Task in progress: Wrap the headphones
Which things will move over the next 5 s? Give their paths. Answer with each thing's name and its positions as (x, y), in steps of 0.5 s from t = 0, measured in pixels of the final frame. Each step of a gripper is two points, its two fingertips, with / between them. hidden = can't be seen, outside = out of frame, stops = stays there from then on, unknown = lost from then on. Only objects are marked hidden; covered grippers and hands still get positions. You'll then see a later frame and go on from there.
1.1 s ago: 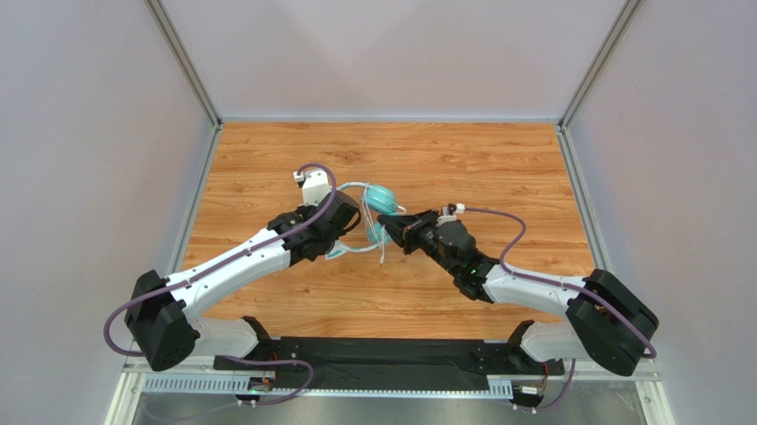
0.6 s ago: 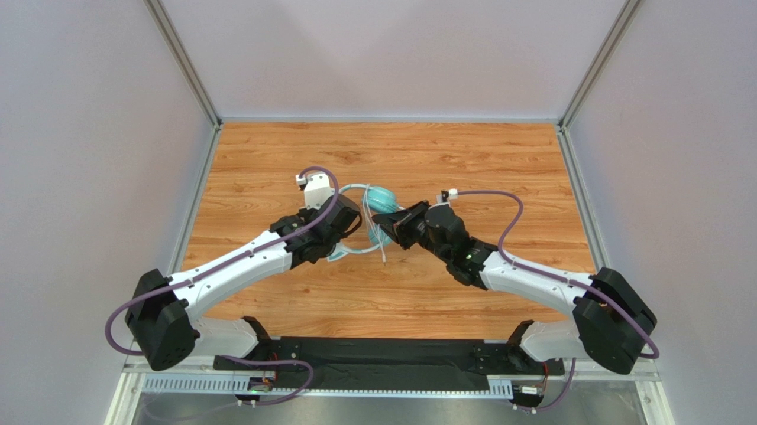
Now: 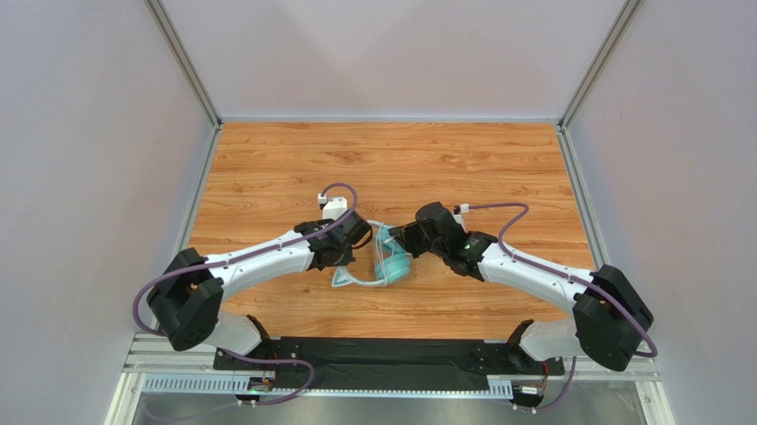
teal cat-ear headphones with cable: (374, 254) (375, 268) (374, 268) (373, 269) (372, 274) (370, 269) (367, 232) (334, 187) (327, 154) (337, 153) (336, 154)
robot's left gripper: (340, 256)/(340, 256) (344, 271)/(345, 271) (345, 268)/(345, 268) (342, 265)/(343, 265) (340, 271)/(341, 271) (339, 266)/(339, 266) (337, 231)/(337, 231) (297, 197)/(297, 197) (301, 157)/(302, 157) (311, 164)/(312, 164) (308, 166)/(320, 160)
robot's right gripper: (391, 230)/(391, 231) (393, 242)/(393, 242) (377, 237)/(377, 237) (371, 234)/(372, 235) (379, 221)/(382, 226) (384, 207)/(393, 218) (474, 174)/(495, 195) (482, 222)/(507, 239) (478, 237)/(505, 252) stops

